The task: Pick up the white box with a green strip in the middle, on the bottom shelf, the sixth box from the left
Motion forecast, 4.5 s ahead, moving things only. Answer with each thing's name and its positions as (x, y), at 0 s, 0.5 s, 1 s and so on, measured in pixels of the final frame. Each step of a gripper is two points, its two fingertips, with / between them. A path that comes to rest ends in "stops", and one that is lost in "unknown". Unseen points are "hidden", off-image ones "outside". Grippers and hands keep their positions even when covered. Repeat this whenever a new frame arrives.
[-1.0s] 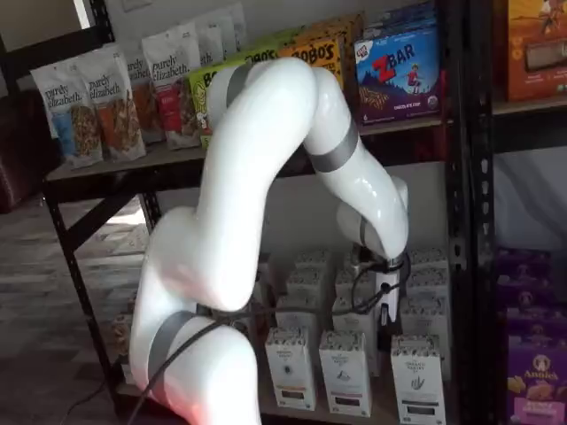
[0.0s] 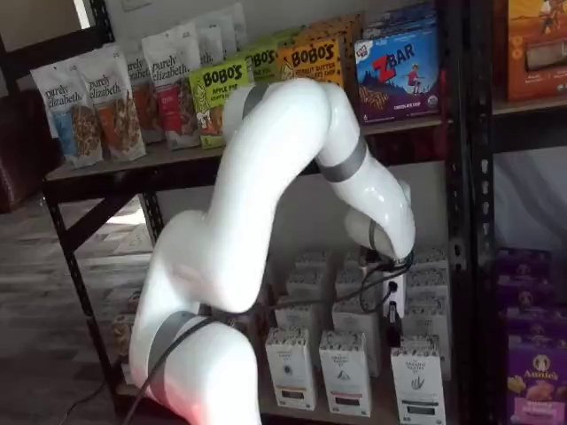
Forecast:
white box with green strip: (418, 381) (418, 381) (418, 381) (418, 381) (418, 381) (418, 381) (418, 382) (417, 384) (407, 384) (385, 381)
gripper: (394, 341)/(395, 312) (400, 347)/(400, 319) (403, 354)/(404, 326) (405, 365)/(405, 337) (405, 370)/(406, 342) (406, 369)/(406, 348) (406, 368)/(406, 348) (406, 367)/(406, 350) (394, 367)/(394, 350) (370, 365)/(371, 347)

